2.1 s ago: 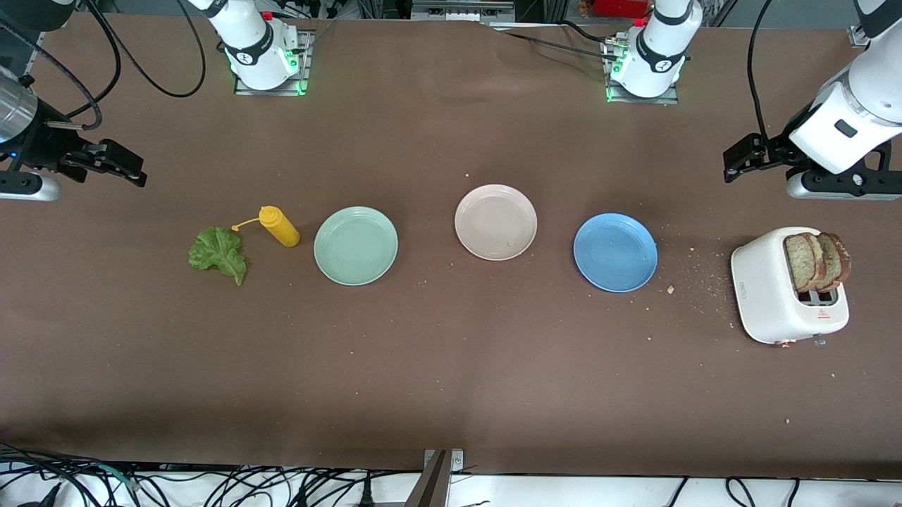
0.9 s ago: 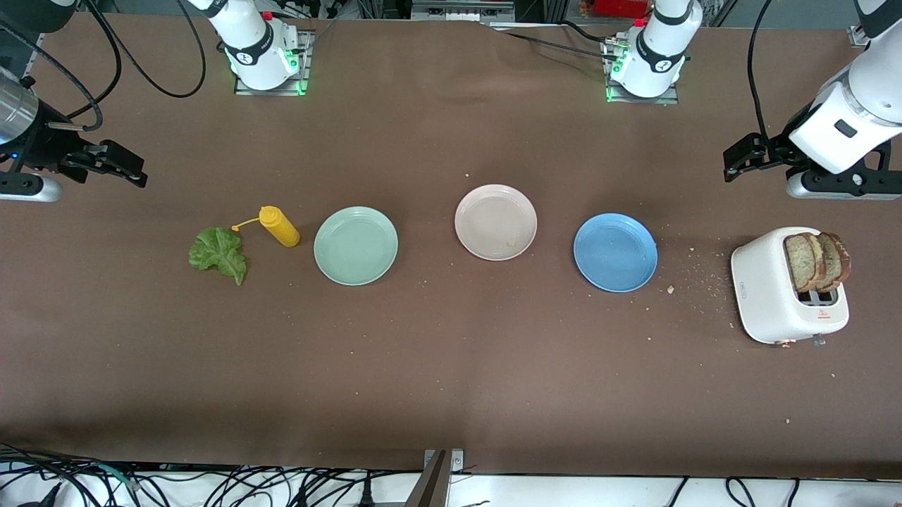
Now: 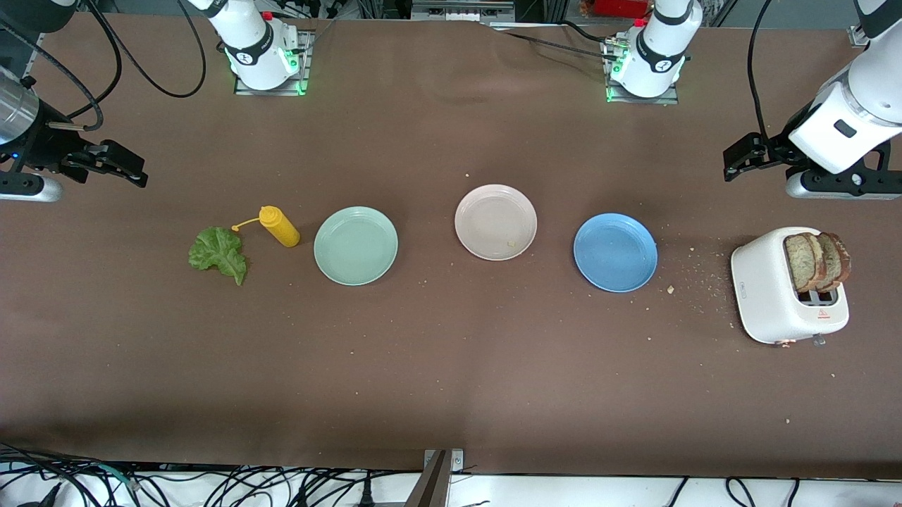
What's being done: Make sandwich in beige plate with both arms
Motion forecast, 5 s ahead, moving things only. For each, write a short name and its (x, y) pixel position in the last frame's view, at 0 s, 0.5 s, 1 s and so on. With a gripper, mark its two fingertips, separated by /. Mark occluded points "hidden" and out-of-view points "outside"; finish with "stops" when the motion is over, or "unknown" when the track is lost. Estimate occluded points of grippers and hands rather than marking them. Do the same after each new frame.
robot's left gripper: (728, 175)/(785, 177) (728, 175)/(785, 177) (728, 175)/(785, 177) (728, 175)/(785, 177) (728, 175)/(785, 177) (728, 175)/(785, 177) (728, 175)/(785, 177) (729, 175)/(786, 177) (750, 179)/(807, 177) (792, 202)/(851, 199) (809, 250)/(864, 254)

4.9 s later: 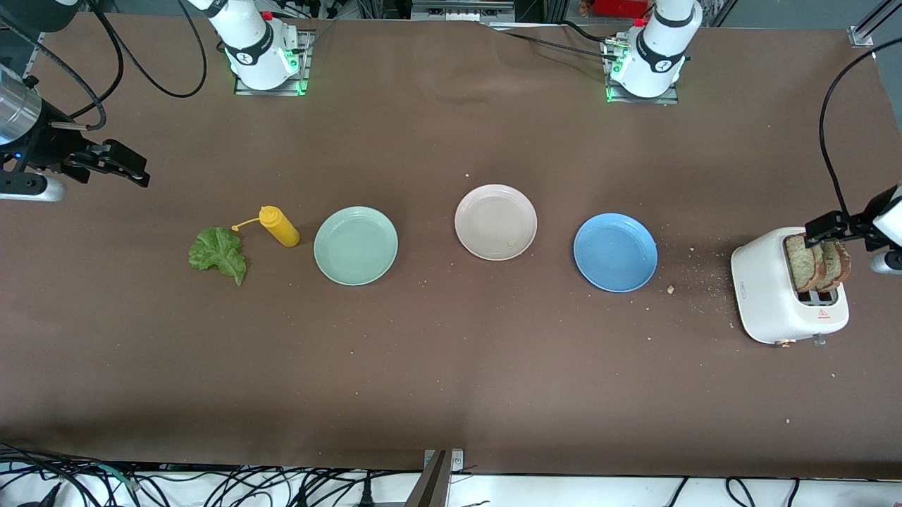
bread slice: (803, 263) (803, 263) (803, 263) (804, 263) (815, 249) (711, 216) (589, 205) (534, 205) (514, 210) (495, 215) (500, 219)
robot's left gripper: (807, 241)/(864, 244) (794, 257)/(844, 262) (786, 260)/(830, 263) (799, 255)/(808, 256) (830, 236)/(837, 236) (730, 206)/(735, 208) (589, 206)/(592, 207) (533, 212)/(536, 214) (504, 209)/(506, 211) (505, 210)/(512, 216) (522, 214)/(545, 232)

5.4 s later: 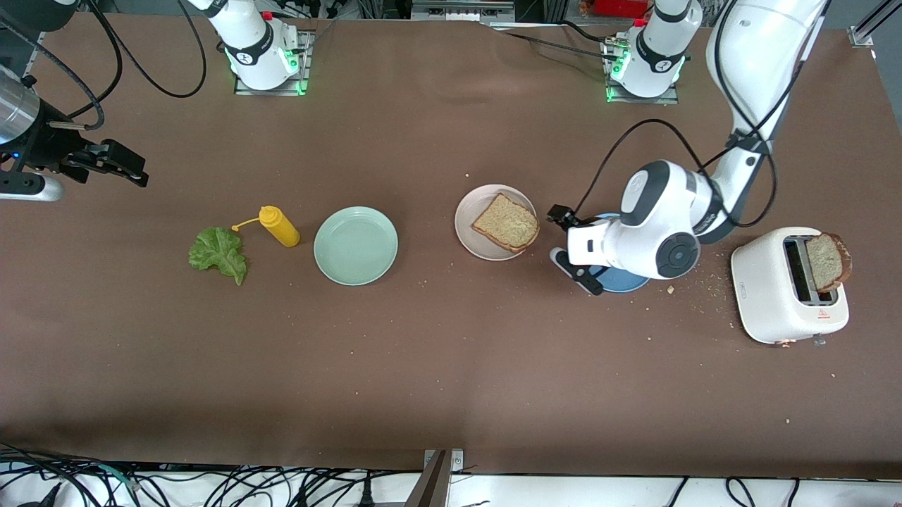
robot's left gripper: (552, 218)/(579, 242) (645, 250)/(682, 275) (732, 265)/(784, 289) (799, 238)/(861, 258) (805, 226)/(870, 242) (775, 193)/(837, 205) (761, 182)/(819, 195) stops
robot's right gripper: (88, 178)/(143, 182) (93, 179)/(148, 181) (99, 179)/(155, 181) (105, 185)/(160, 181) (134, 195)/(181, 171) (169, 213)/(198, 172) (214, 248)/(216, 205) (249, 257)/(242, 218) (249, 256)/(240, 219) (260, 254)/(248, 219) (264, 247)/(252, 214)

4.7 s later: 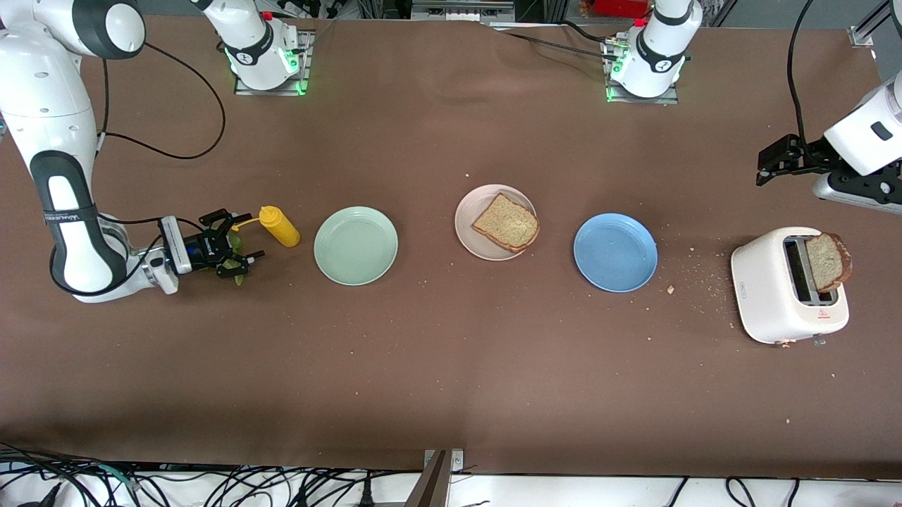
yellow mustard bottle: (278, 225) (278, 225) (278, 225) (278, 225) (278, 225) (279, 225) (261, 234) (298, 222) (348, 199) (390, 178) (412, 184)
robot's right gripper: (264, 250)/(252, 216) (266, 247)/(254, 213) (270, 238)/(260, 205) (273, 235)/(264, 202) (284, 239)/(275, 206) (293, 229)/(287, 212) (277, 237)/(273, 227) (284, 222)/(284, 218) (369, 188)/(369, 184) (407, 179)/(407, 175) (423, 188)/(423, 185)

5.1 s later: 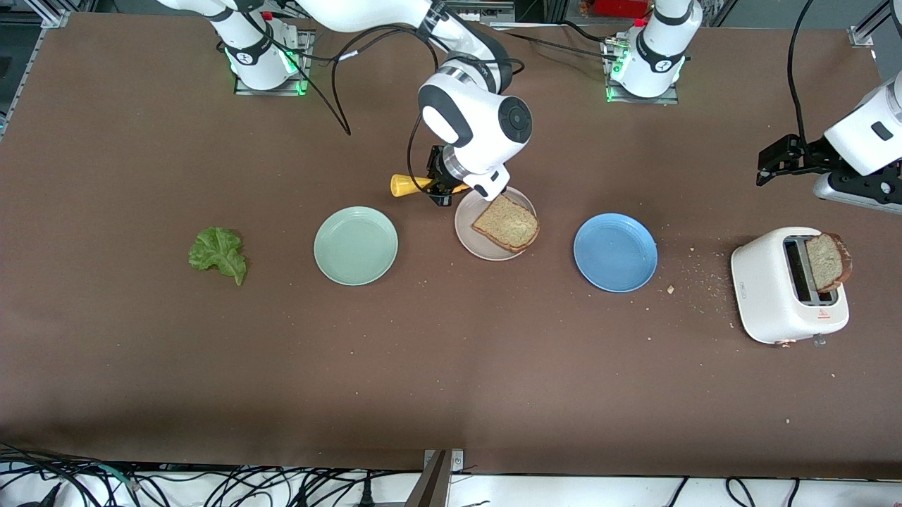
yellow mustard bottle: (416, 186) (423, 190) (427, 206) (409, 224) (350, 245) (307, 251) (278, 247) (266, 241) (273, 244) (282, 245) (282, 242)
robot's right gripper: (424, 189)/(424, 186) (433, 196)/(433, 193) (435, 197)/(435, 194) (404, 227)/(404, 224) (358, 241)/(356, 238) (327, 248)/(326, 245) (290, 241)/(288, 238) (275, 235)/(274, 233) (288, 242)/(287, 239) (294, 240)/(293, 238) (296, 242)/(291, 234)

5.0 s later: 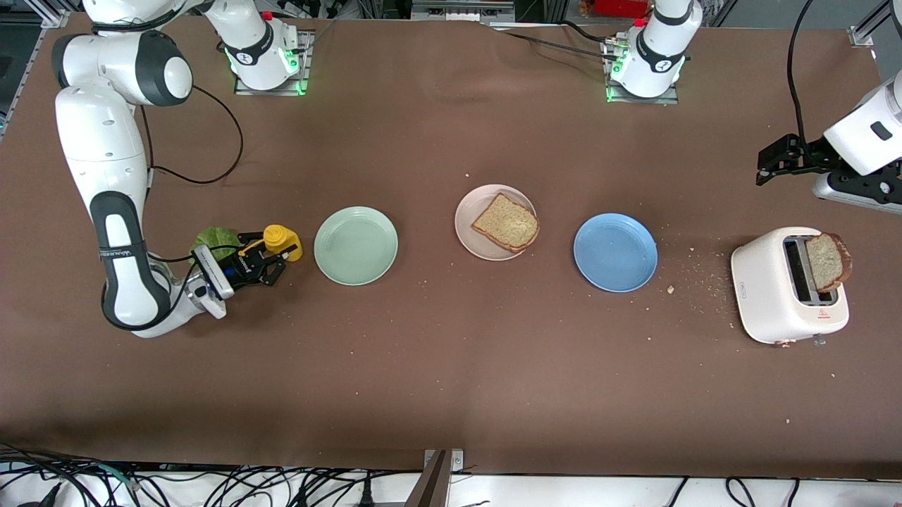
robot's left gripper: (760, 180)/(818, 193) (760, 180)/(818, 193) (760, 180)/(818, 193) (760, 180)/(818, 193) (760, 180)/(818, 193) (760, 180)/(818, 192) (760, 180)/(818, 192) (760, 180)/(818, 192) (760, 179)/(817, 192) (760, 177)/(817, 190) (814, 184)/(870, 192)
robot's right gripper: (296, 243)/(290, 233) (263, 264)/(245, 231) (206, 274)/(191, 235) (162, 278)/(164, 240) (148, 281)/(167, 252) (137, 301)/(175, 278) (142, 286)/(182, 263) (147, 267)/(189, 253) (171, 258)/(212, 260) (193, 269)/(230, 274) (198, 269)/(233, 274)

